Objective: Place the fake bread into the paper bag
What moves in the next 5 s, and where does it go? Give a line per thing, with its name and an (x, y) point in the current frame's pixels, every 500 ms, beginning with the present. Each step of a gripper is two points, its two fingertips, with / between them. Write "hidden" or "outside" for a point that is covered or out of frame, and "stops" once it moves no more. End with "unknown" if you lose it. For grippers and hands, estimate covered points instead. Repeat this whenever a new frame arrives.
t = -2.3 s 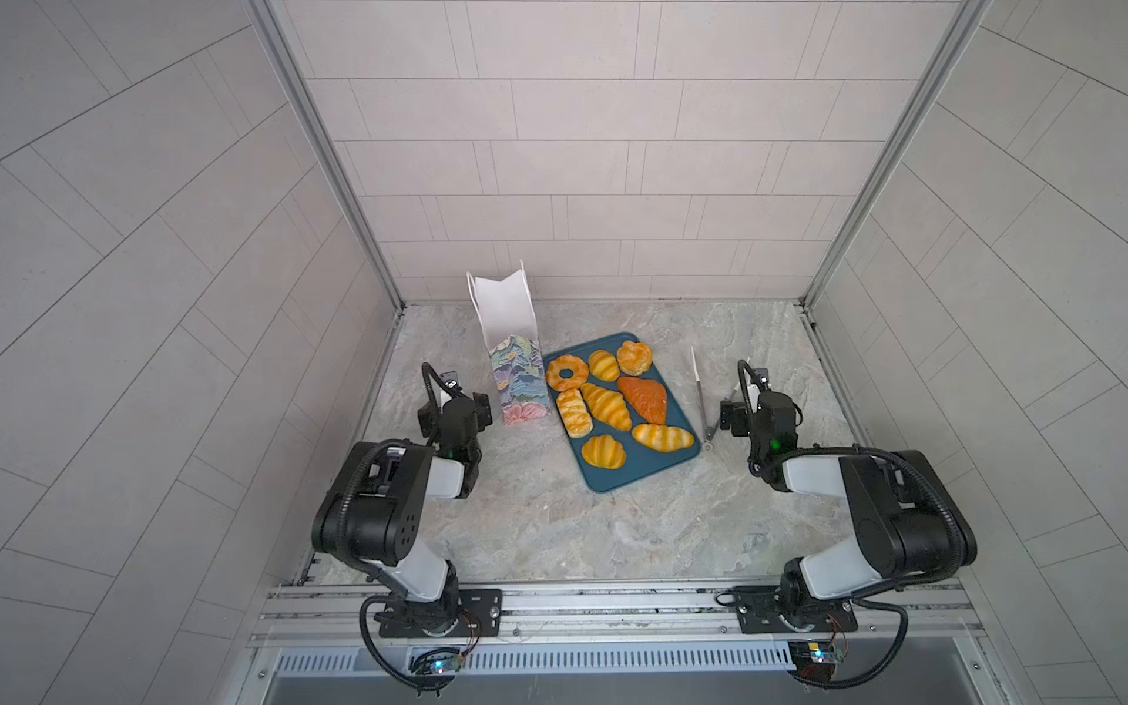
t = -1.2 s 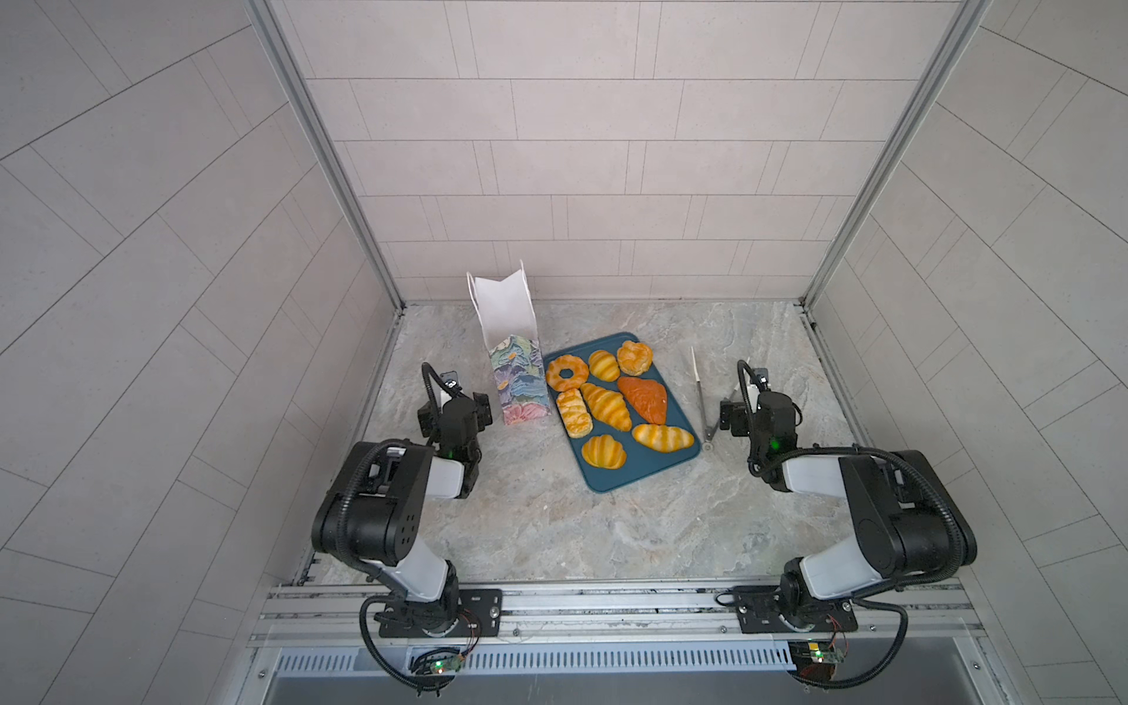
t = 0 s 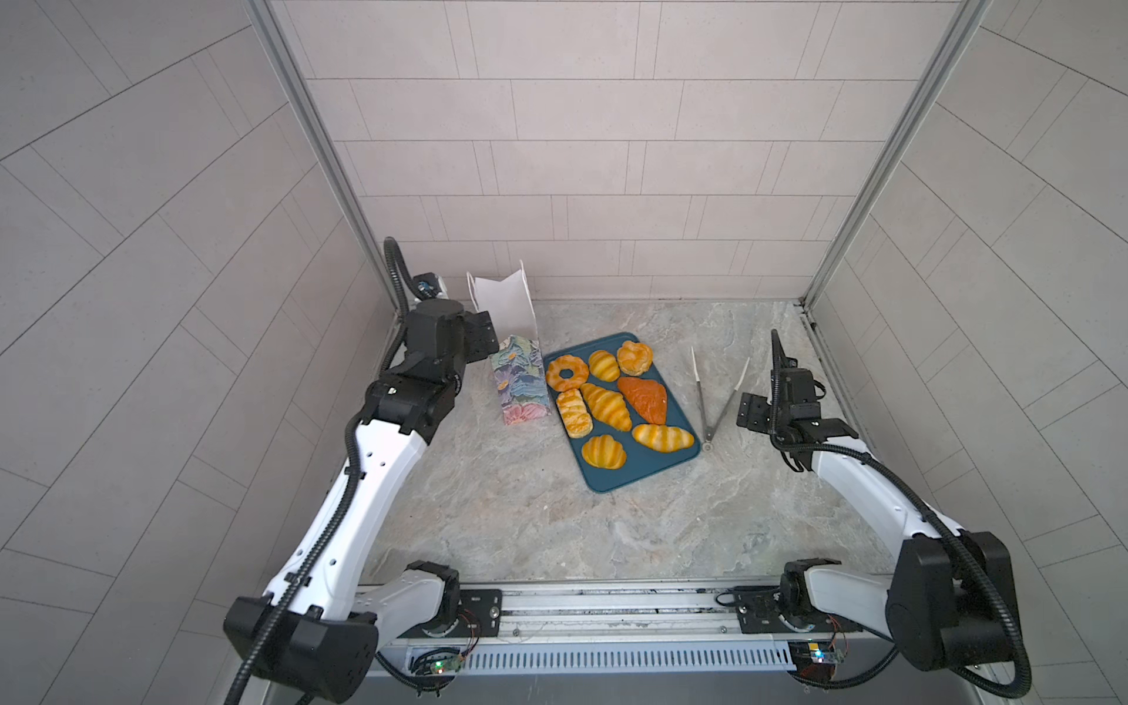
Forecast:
floral paper bag: (511, 345) (511, 345) (511, 345) (503, 348) (491, 357) stops
metal tongs with white slotted tips: (716, 395) (716, 395) (716, 395) (716, 395) (716, 395) (716, 395) (716, 395) (715, 395) (714, 395) (719, 379) (707, 340)
left gripper: (455, 338)/(487, 335) (476, 332)/(498, 328) (485, 333)/(495, 331) (477, 336)/(484, 334) (463, 348)/(470, 346) (454, 356)/(471, 350) (446, 361)/(472, 348) (475, 360)/(504, 351) (515, 358)/(543, 356) (562, 339)/(584, 335) (608, 320)/(622, 313)
right gripper: (742, 419)/(749, 404) (742, 421)/(749, 405) (742, 425)/(749, 408) (738, 427)/(743, 409) (732, 422)/(738, 405) (729, 420)/(734, 402) (727, 418)/(733, 400) (721, 413)/(732, 399) (714, 407)/(731, 398) (725, 391)/(734, 386) (711, 356)/(717, 352)

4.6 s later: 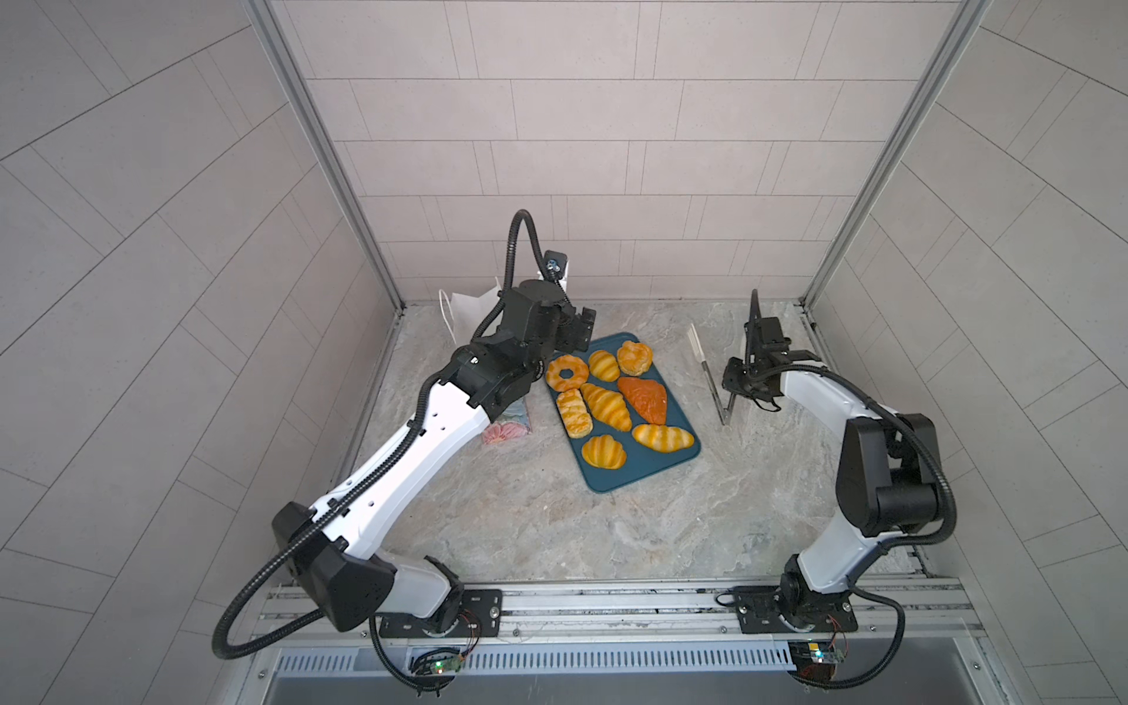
metal tongs with white slotted tips: (721, 374) (703, 332) (686, 295) (678, 283) (673, 281) (670, 275) (668, 275) (671, 278) (673, 271) stops
left gripper: (571, 335)/(592, 330) (617, 316)/(629, 309) (658, 296)/(662, 288) (676, 278)/(674, 272) (678, 278)/(676, 272) (677, 273)/(675, 268) (675, 271)/(673, 266) (677, 273)/(675, 268) (680, 263)/(679, 259) stops
right gripper: (728, 388)/(735, 382) (707, 349)/(712, 344) (688, 315)/(692, 312) (679, 310)/(683, 306) (674, 307)/(678, 304) (671, 301)/(675, 298) (671, 300)/(675, 294) (671, 303)/(677, 291) (700, 310)/(687, 291) (687, 294)/(679, 277) (674, 291)/(670, 278)

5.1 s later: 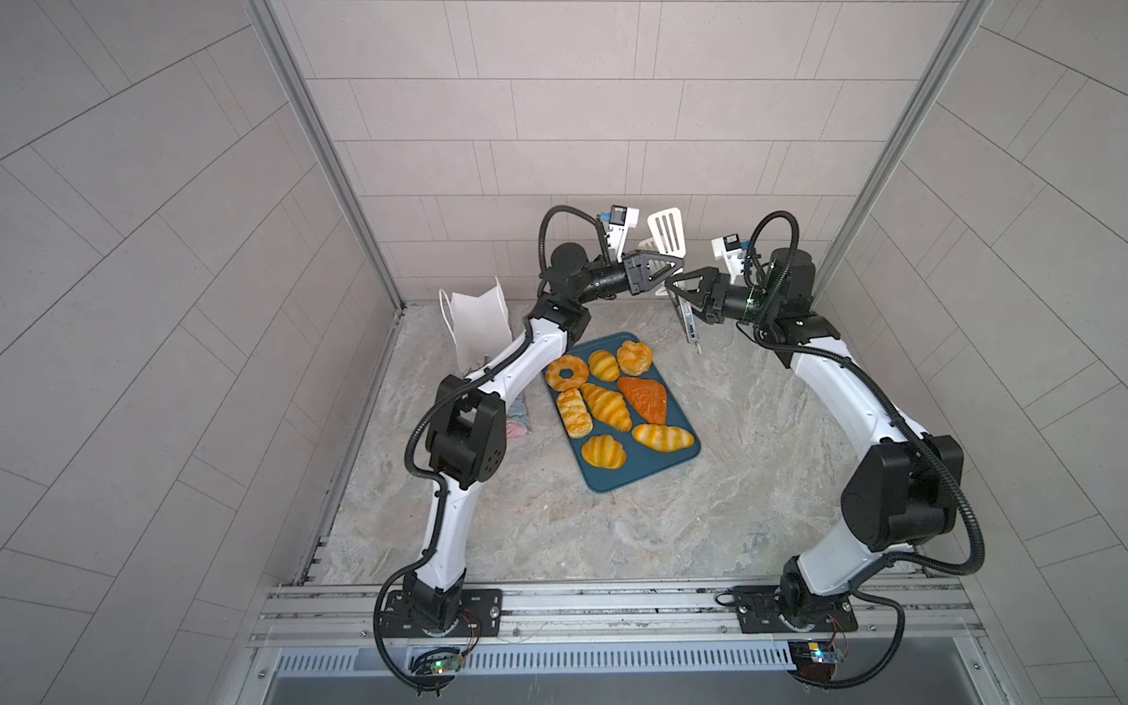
metal tongs with white slotted tips: (679, 271) (684, 270) (684, 262) (684, 263) (687, 274) (698, 284) (709, 287) (701, 286) (691, 286) stops
left gripper: (684, 263)/(682, 259) (691, 263)/(689, 259) (689, 255)/(687, 252) (689, 255)/(687, 252) (692, 264)/(688, 260) (692, 277)/(687, 275) (682, 284)/(677, 282) stops
right gripper: (671, 291)/(668, 278) (668, 292)/(666, 281) (670, 287)/(666, 278) (669, 286)/(667, 280) (670, 292)/(670, 286) (680, 301)/(680, 296) (689, 300)/(690, 296) (682, 301)/(683, 298) (672, 300)/(673, 297) stops

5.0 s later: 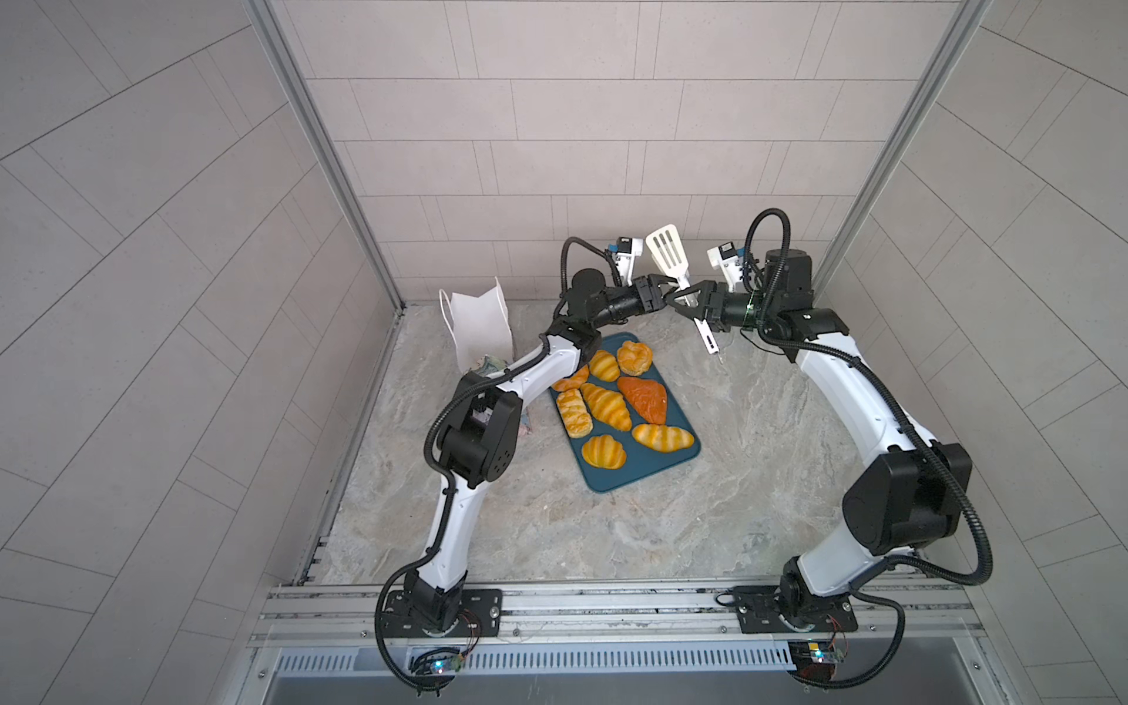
metal tongs with white slotted tips: (686, 286) (684, 286) (686, 282) (686, 279) (690, 282) (700, 293) (713, 310) (727, 335) (723, 349) (719, 354) (712, 345)
left gripper: (684, 282)/(679, 278) (682, 280)/(679, 277) (682, 275)/(679, 273) (683, 276)/(680, 274) (686, 281)/(682, 280) (685, 288)/(678, 286) (671, 301)/(663, 295) (659, 308)/(650, 301) (659, 319)/(650, 310) (665, 337)/(665, 324) (643, 308)/(638, 300)
right gripper: (666, 300)/(666, 296) (663, 300)/(663, 294) (666, 296)/(665, 289) (664, 295)/(662, 287) (666, 298)/(666, 291) (678, 307)/(679, 301) (691, 327)/(695, 321) (708, 352)/(714, 344) (707, 368)/(714, 360) (702, 375)/(708, 367) (691, 365)/(696, 360)

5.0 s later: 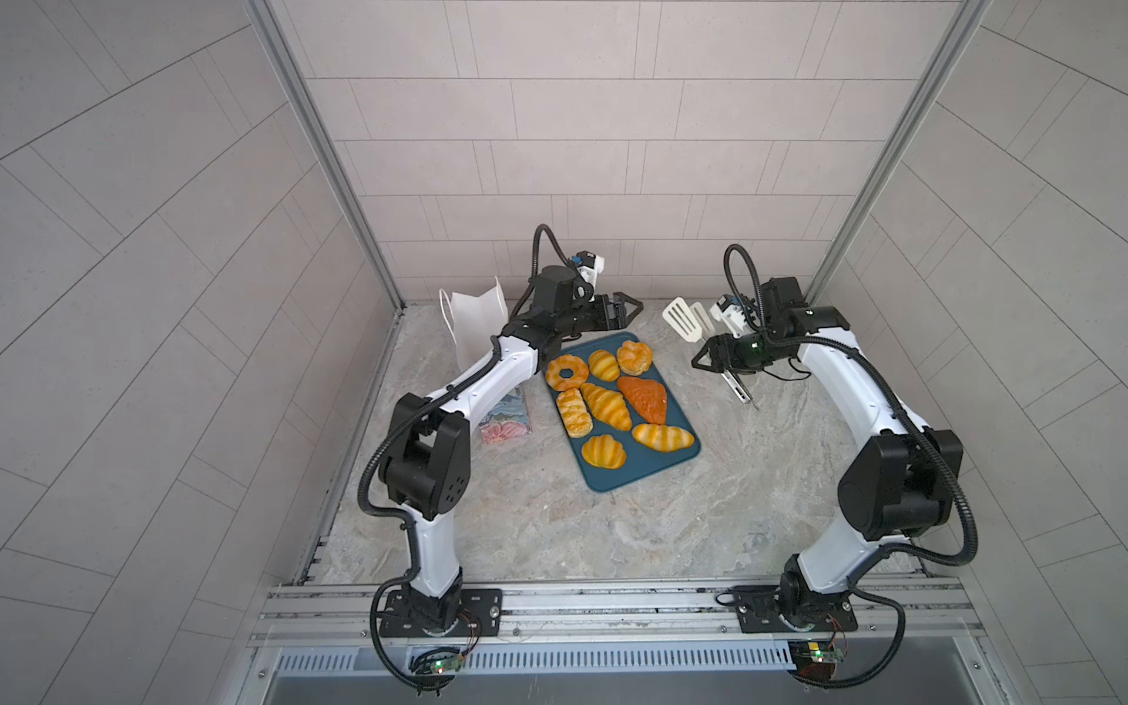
metal tongs with white slotted tips: (712, 345) (694, 330) (682, 321) (679, 317) (675, 313) (671, 308) (677, 304) (687, 297) (689, 299) (684, 302) (682, 307)
left gripper: (643, 308)/(638, 300) (673, 303)/(668, 296) (677, 298)/(671, 293) (678, 298)/(673, 294) (679, 299)/(674, 295) (680, 300)/(675, 296) (678, 293)/(672, 290) (674, 287)/(667, 286) (676, 291)/(669, 290) (681, 294)/(675, 291) (683, 297)/(678, 294)
right gripper: (691, 365)/(696, 360) (671, 345)/(675, 342) (661, 335)/(663, 331) (657, 331)/(659, 327) (654, 327)/(656, 323) (650, 323)/(652, 319) (655, 319)/(657, 314) (663, 312)/(665, 308) (666, 314)/(666, 311) (661, 317)/(661, 313) (659, 321)/(659, 317)

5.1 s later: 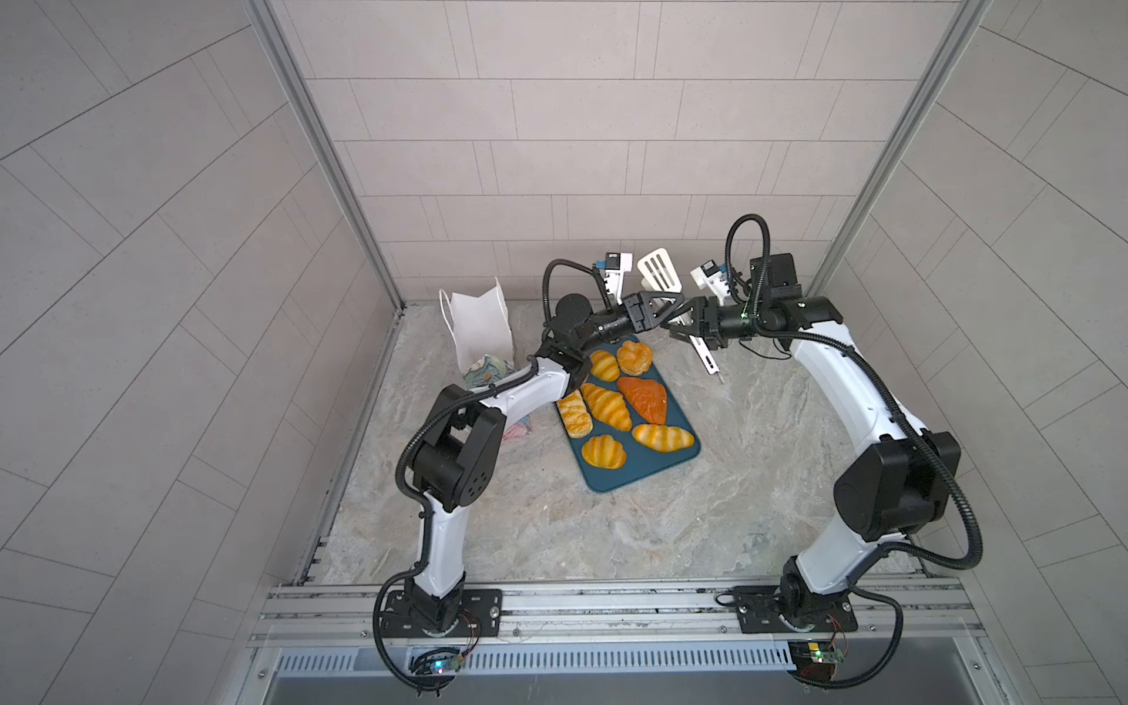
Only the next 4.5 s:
metal tongs with white slotted tips: (682, 308) (681, 308) (680, 304) (681, 301) (685, 303) (697, 314) (708, 335) (716, 361) (710, 384) (690, 418)
left gripper: (684, 298)/(679, 294) (682, 295)/(677, 292) (680, 290)/(675, 288) (680, 288)/(674, 286) (685, 291)/(678, 289) (680, 300)/(673, 298) (662, 308)/(654, 304) (649, 316)/(641, 308) (625, 329)/(620, 318) (577, 334)/(589, 323)
right gripper: (659, 323)/(659, 317) (659, 324)/(658, 316) (660, 321)/(658, 315) (665, 317)/(662, 312) (670, 319)/(669, 314) (683, 327)/(683, 322) (691, 345)/(694, 341) (698, 372)/(705, 365) (693, 396)/(700, 389) (678, 429)/(685, 420)

